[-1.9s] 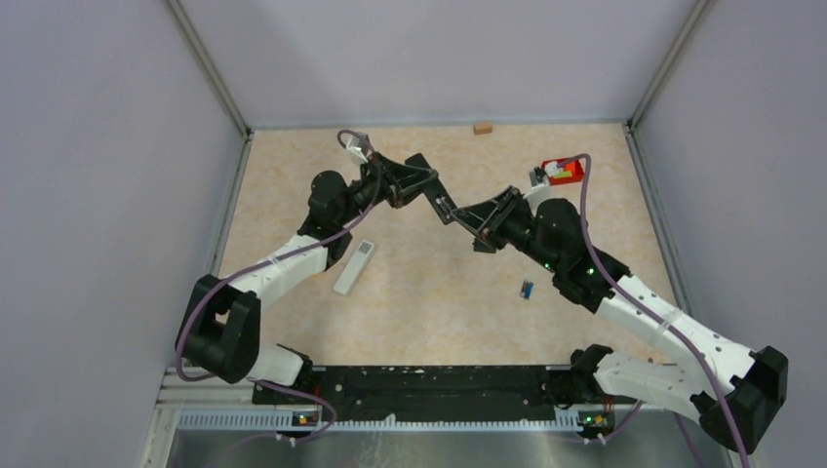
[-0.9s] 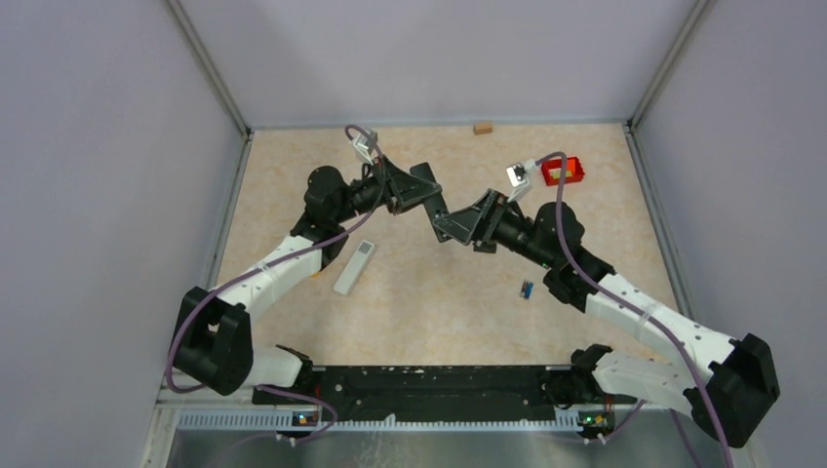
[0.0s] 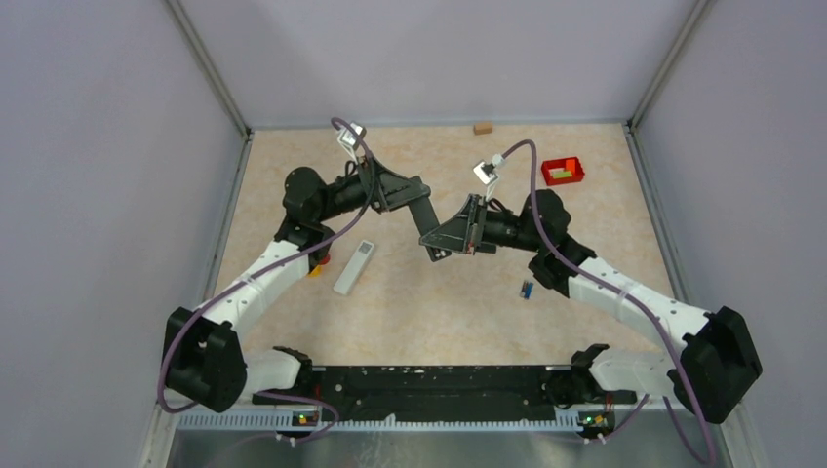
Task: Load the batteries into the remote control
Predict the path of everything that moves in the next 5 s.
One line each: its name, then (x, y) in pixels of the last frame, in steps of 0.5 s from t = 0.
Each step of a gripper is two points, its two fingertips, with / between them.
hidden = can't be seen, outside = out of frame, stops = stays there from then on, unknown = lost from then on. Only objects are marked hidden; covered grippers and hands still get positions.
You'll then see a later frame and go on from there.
black remote control: (425, 219) (422, 223) (415, 226) (390, 211) (391, 214) stops
robot's left gripper: (429, 189)/(429, 187) (427, 205)/(427, 203) (421, 214)/(421, 213) (390, 198)/(392, 196) (393, 202)/(394, 201) (393, 204)/(395, 203) (392, 206)/(394, 205) (388, 207)/(390, 206) (387, 207)/(389, 206) (387, 207)/(389, 206) (393, 212)/(395, 210)
robot's right gripper: (421, 237)/(421, 237) (418, 241)/(419, 241) (419, 240)/(424, 236) (481, 192)/(485, 193) (492, 232)/(495, 233) (493, 244)/(495, 244) (481, 252)/(497, 252) (475, 261)/(495, 256) (475, 261)/(490, 256) stops

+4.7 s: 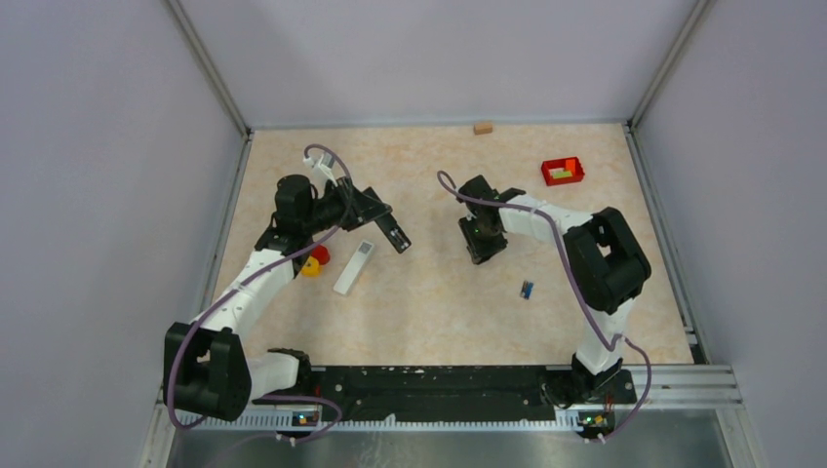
black remote control: (386, 220) (397, 220) (408, 220) (417, 220) (418, 223) (418, 225) stops
black battery cover: (479, 255) (467, 255) (455, 255) (444, 255) (440, 254) (436, 253) stops
robot's left gripper: (388, 208)/(390, 207) (406, 217)/(408, 216) (418, 211)/(420, 210) (422, 209)/(424, 209) (423, 211)/(425, 211) (424, 214)/(426, 213) stops
robot's right gripper: (477, 260)/(486, 256) (472, 250)/(482, 246) (448, 258)/(457, 250) (439, 257)/(447, 249) (436, 255)/(445, 247) stops

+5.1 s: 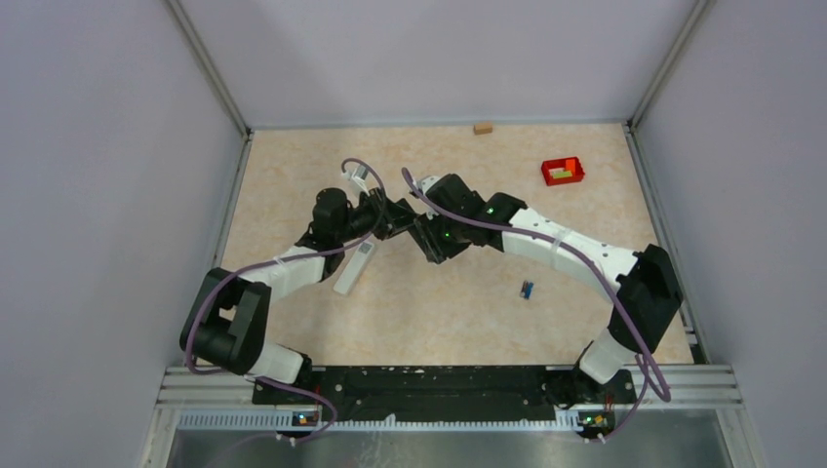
black remote control: (417, 230) (419, 230) (420, 231) (421, 218) (419, 208) (416, 207) (419, 221) (421, 231) (436, 220) (490, 221) (535, 230)
black battery cover: (432, 252) (432, 252) (434, 253) (437, 239) (435, 228) (433, 227) (431, 248) (428, 260) (440, 247) (493, 243) (539, 248)
robot's left gripper: (422, 220)/(424, 218) (425, 220)/(427, 218) (425, 222)/(426, 220) (424, 206)/(425, 204) (423, 193)/(422, 190) (420, 191)/(420, 188) (429, 208)/(429, 207) (428, 220)/(429, 220) (421, 212)/(427, 214) (374, 214)/(401, 207) (360, 234)/(391, 227)
robot's right gripper: (431, 255)/(441, 248) (426, 253)/(442, 243) (419, 242)/(450, 227) (437, 225)/(459, 231) (432, 219)/(436, 223) (425, 217)/(427, 219) (419, 232)/(433, 227) (416, 249)/(419, 242) (415, 237)/(416, 236) (500, 215)/(502, 215) (543, 236)/(546, 236)

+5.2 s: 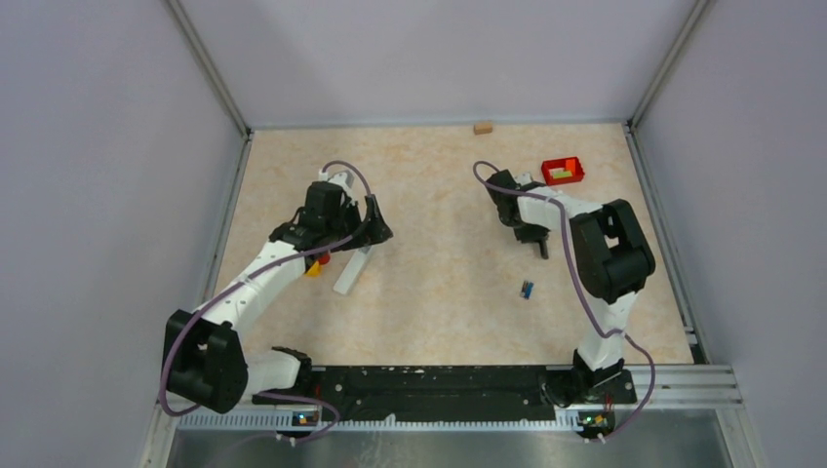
white remote control: (354, 266) (354, 267) (354, 267) (358, 270) (364, 269) (367, 269) hidden hidden (394, 223) (389, 217) (389, 219)
robot's left gripper: (358, 241)/(390, 234) (352, 243)/(385, 234) (348, 253)/(379, 241) (359, 272)/(382, 266) (347, 266)/(380, 254) (294, 225)/(323, 201) (288, 225)/(313, 198) (290, 231)/(314, 205) (354, 222)/(370, 204) (382, 212)/(390, 203) (388, 210)/(392, 205)
robot's right gripper: (540, 239)/(546, 237) (508, 226)/(527, 224) (482, 234)/(505, 233) (477, 234)/(498, 234) (444, 258)/(465, 253) (377, 277)/(401, 269) (367, 285)/(386, 276) (374, 280)/(383, 275) (401, 233)/(411, 229) (392, 237)/(402, 231) (394, 237)/(404, 232)

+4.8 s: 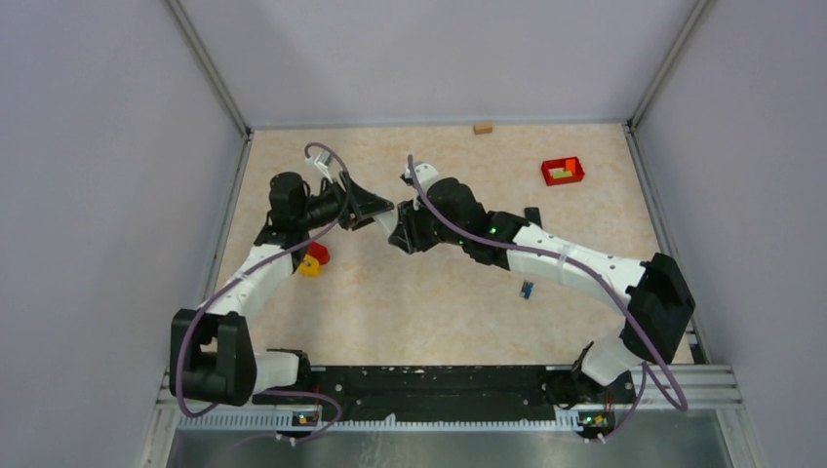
white remote control: (389, 219) (390, 219) (397, 209) (404, 199) (402, 192) (401, 191) (401, 190) (399, 190) (396, 192) (389, 199) (379, 211)
white battery cover: hidden hidden hidden (419, 212) (417, 209) (419, 211) (421, 213) (423, 216) (424, 219) (434, 236) (458, 278)
robot's left gripper: (387, 211)/(392, 203) (392, 211)/(394, 208) (394, 199)/(396, 196) (403, 187)/(403, 184) (399, 181)/(399, 176) (399, 179)/(399, 175) (395, 174)/(395, 171) (391, 175)/(392, 172) (388, 176)/(390, 173) (381, 189)/(384, 186) (371, 200)/(375, 197)
robot's right gripper: (393, 238)/(402, 233) (394, 239)/(408, 232) (424, 215)/(448, 222) (413, 203)/(421, 216) (414, 206)/(415, 210) (414, 209)/(416, 211) (415, 208)/(422, 220) (418, 211)/(422, 219) (420, 216)/(420, 216) (430, 230)/(430, 231) (455, 280)/(456, 281)

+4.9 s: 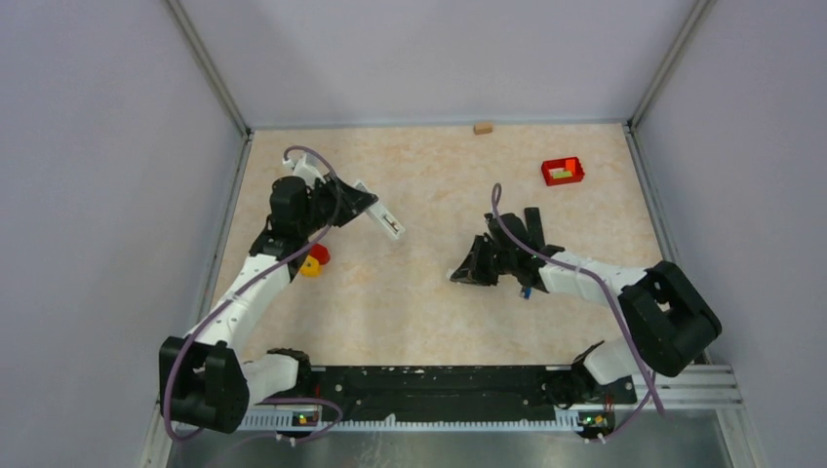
white remote control: (379, 211) (381, 213) (388, 214) (396, 216) (405, 218) (407, 219) (406, 221) (406, 221) (413, 225) (421, 230) (423, 228)
blue battery: (529, 291) (529, 291) (529, 291) (529, 291) (529, 291) (529, 291) (529, 291) (529, 291) (506, 264) (481, 234) (464, 242)
robot's left gripper: (371, 200)/(376, 197) (373, 203)/(377, 200) (392, 200)/(396, 199) (406, 203)/(407, 203) (406, 203)/(407, 204) (406, 204)/(407, 205) (405, 206)/(407, 206) (405, 207)/(407, 206) (407, 208)/(409, 207) (423, 216)/(424, 215) (426, 211)/(428, 208)
robot's right gripper: (453, 277)/(454, 277) (464, 286)/(476, 290) (499, 264)/(511, 267) (533, 268)/(539, 270) (533, 287)/(538, 288) (527, 286)/(532, 287) (528, 284)/(530, 285) (526, 285)/(533, 286) (532, 284)/(532, 284) (481, 224)/(481, 224) (441, 224)/(442, 224)

